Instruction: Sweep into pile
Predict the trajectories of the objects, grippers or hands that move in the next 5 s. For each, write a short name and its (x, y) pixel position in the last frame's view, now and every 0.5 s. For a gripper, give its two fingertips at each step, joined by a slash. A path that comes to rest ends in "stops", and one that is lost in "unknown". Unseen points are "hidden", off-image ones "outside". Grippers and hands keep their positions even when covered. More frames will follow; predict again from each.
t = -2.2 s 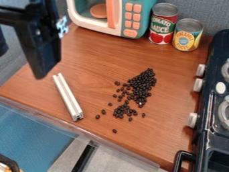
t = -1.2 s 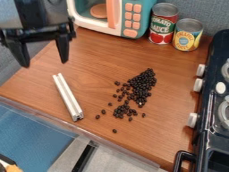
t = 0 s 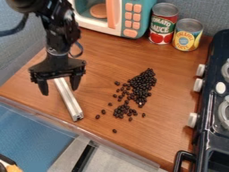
silver aluminum bar: (68, 97) (68, 98) (69, 99) (72, 102) (73, 102) (76, 101) (83, 97) (106, 89) (118, 85) (128, 91) (115, 81)
black robot gripper: (45, 95)/(74, 90) (52, 98)/(74, 94) (58, 101)/(74, 97) (64, 105)/(77, 100) (65, 105)/(78, 100) (69, 104)/(82, 98) (76, 99)/(87, 93) (99, 93)/(110, 86) (113, 89)/(123, 82) (121, 93)/(133, 86) (108, 84)/(121, 76)

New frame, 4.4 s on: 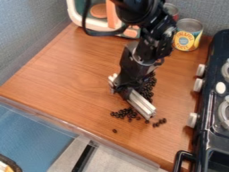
silver aluminum bar: (132, 97) (117, 77) (109, 98) (101, 119) (99, 124) (105, 112) (113, 98) (117, 91) (117, 79) (114, 66) (114, 79)
black beans: (140, 93) (140, 93) (140, 93) (140, 93) (140, 93) (140, 92) (141, 90) stops
black robot gripper: (125, 99)/(136, 92) (110, 80)/(122, 72) (102, 102)/(113, 93) (95, 124)/(104, 114) (93, 129)/(102, 118) (101, 117)/(108, 106) (108, 103)/(115, 93) (113, 96)/(118, 86) (112, 84)/(118, 74) (106, 69)/(116, 60) (106, 82)/(120, 80)

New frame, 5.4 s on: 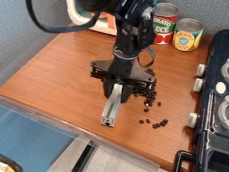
silver aluminum bar: (116, 94) (135, 108) (152, 118) (157, 119) (159, 118) (162, 116) (167, 116) (170, 118) (163, 108) (152, 97) (141, 92)
black beans: (142, 89) (142, 89) (142, 89) (142, 89) (142, 89) (142, 89) (142, 89) (142, 89) (140, 88) (137, 87) (132, 85)
black robot gripper: (108, 98)/(123, 102) (126, 109)/(142, 116) (144, 118)/(159, 126) (149, 119)/(164, 127) (151, 116)/(167, 122) (155, 115)/(170, 120) (160, 116)/(176, 120) (163, 118)/(179, 121) (157, 108)/(171, 112) (145, 96)/(159, 100) (135, 91)/(148, 96)

